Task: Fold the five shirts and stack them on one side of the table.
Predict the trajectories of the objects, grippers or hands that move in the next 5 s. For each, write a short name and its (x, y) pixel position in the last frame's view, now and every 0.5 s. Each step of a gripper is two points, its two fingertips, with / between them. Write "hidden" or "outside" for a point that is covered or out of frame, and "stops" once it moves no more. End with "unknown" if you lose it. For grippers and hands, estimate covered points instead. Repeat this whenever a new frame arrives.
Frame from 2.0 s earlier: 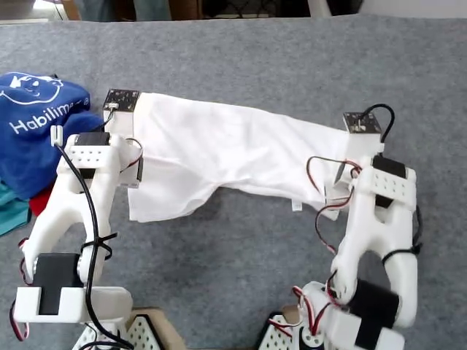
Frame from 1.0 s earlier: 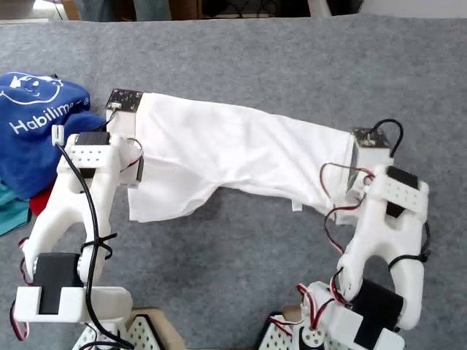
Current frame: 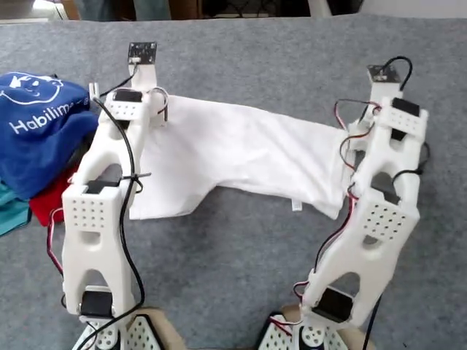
left gripper: (148, 123)/(155, 123) (164, 136)/(170, 137) (175, 149)/(182, 151) (167, 166)/(173, 167) (159, 182)/(165, 183) (142, 178)/(148, 179) (122, 197)/(129, 197) (119, 211)/(134, 212) (128, 210)/(155, 214) (137, 203)/(168, 217) (150, 187)/(150, 227)
right gripper: (353, 154)/(347, 152) (349, 160)/(342, 159) (345, 167)/(338, 166) (344, 173)/(338, 172) (344, 179)/(337, 178) (342, 187)/(336, 187) (315, 178)/(309, 180) (308, 170)/(302, 172) (324, 170)/(318, 171) (338, 170)/(331, 171) (339, 170)/(332, 171)

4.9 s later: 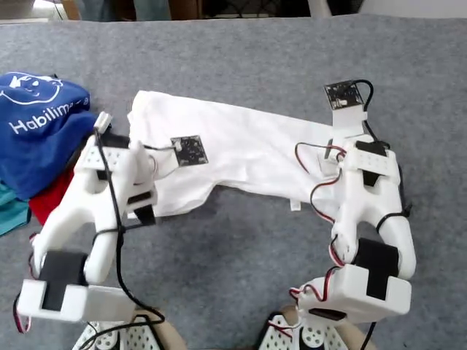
left gripper: (149, 183)/(150, 223) (153, 201)/(154, 244) (156, 190)/(158, 228) (159, 189)/(162, 225) (162, 189)/(165, 223) (164, 189)/(168, 222) (164, 192)/(169, 228) (164, 195)/(170, 235) (165, 194)/(171, 227) (168, 184)/(172, 218) (169, 191)/(173, 219)

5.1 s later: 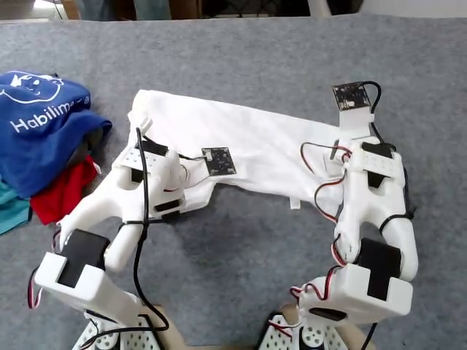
white shirt: (229, 154) (229, 154) (229, 154) (229, 154) (229, 154) (234, 150) (240, 147) stops
left gripper: (169, 192)/(174, 219) (170, 193)/(174, 216) (171, 189)/(174, 211) (171, 191)/(174, 209) (171, 194)/(173, 200) (174, 168)/(176, 174) (172, 143)/(173, 149) (176, 138)/(178, 146) (175, 131)/(180, 147) (156, 139)/(167, 150) (163, 152)/(173, 157)
right gripper: (341, 171)/(335, 171) (341, 171)/(335, 171) (341, 171)/(335, 171) (341, 171)/(335, 171) (341, 171)/(335, 171) (341, 171)/(335, 171) (341, 171)/(335, 171) (341, 171)/(335, 171) (340, 170)/(334, 170) (335, 165)/(329, 166) (333, 164)/(326, 165)

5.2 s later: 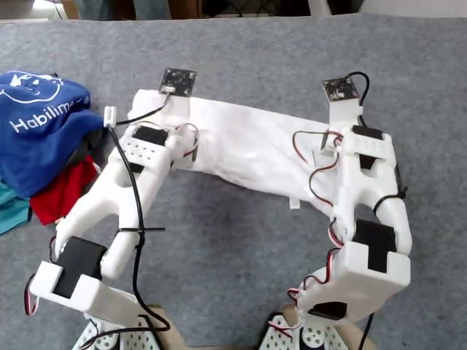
left gripper: (173, 160)/(180, 161) (169, 161)/(176, 161) (171, 157)/(178, 157) (171, 158)/(177, 158) (167, 138)/(174, 138) (177, 153)/(183, 153) (175, 164)/(182, 164) (172, 158)/(179, 158) (160, 143)/(167, 143) (155, 152)/(162, 152) (153, 167)/(160, 166)

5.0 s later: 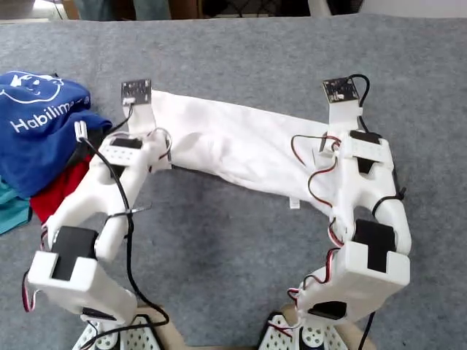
left gripper: (153, 167)/(160, 166) (157, 138)/(164, 137) (163, 127)/(170, 126) (158, 141)/(165, 141) (185, 154)/(192, 154) (193, 139)/(200, 139) (206, 151)/(213, 152) (189, 135)/(195, 135) (163, 109)/(169, 109) (155, 109)/(162, 109) (149, 109)/(156, 109)
right gripper: (332, 165)/(325, 166) (332, 165)/(325, 166) (332, 165)/(325, 166) (332, 165)/(325, 166) (332, 166)/(325, 166) (347, 162)/(340, 162) (354, 171)/(348, 170) (351, 156)/(345, 156) (347, 135)/(340, 134) (352, 140)/(346, 139) (354, 149)/(347, 148)

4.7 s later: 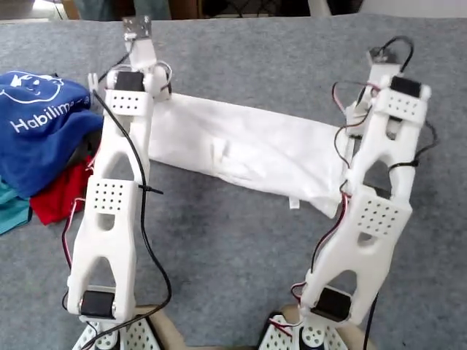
white shirt: (241, 147) (241, 147) (241, 147) (242, 148) (242, 149) (242, 149) (242, 149) (242, 149) (242, 149) (240, 148) (230, 147)
left gripper: (153, 105)/(159, 104) (147, 112)/(153, 112) (145, 119)/(151, 119) (142, 116)/(149, 116) (127, 110)/(133, 110) (113, 144)/(119, 144) (108, 203)/(114, 202) (108, 201)/(115, 200) (119, 175)/(125, 175) (144, 142)/(151, 142) (129, 140)/(136, 140)
right gripper: (355, 140)/(348, 139) (353, 155)/(347, 154) (342, 199)/(335, 198) (351, 196)/(345, 195) (359, 177)/(353, 176) (361, 175)/(354, 174) (364, 170)/(353, 167) (366, 161)/(347, 152) (363, 160)/(345, 150) (363, 153)/(348, 142) (369, 154)/(355, 144)

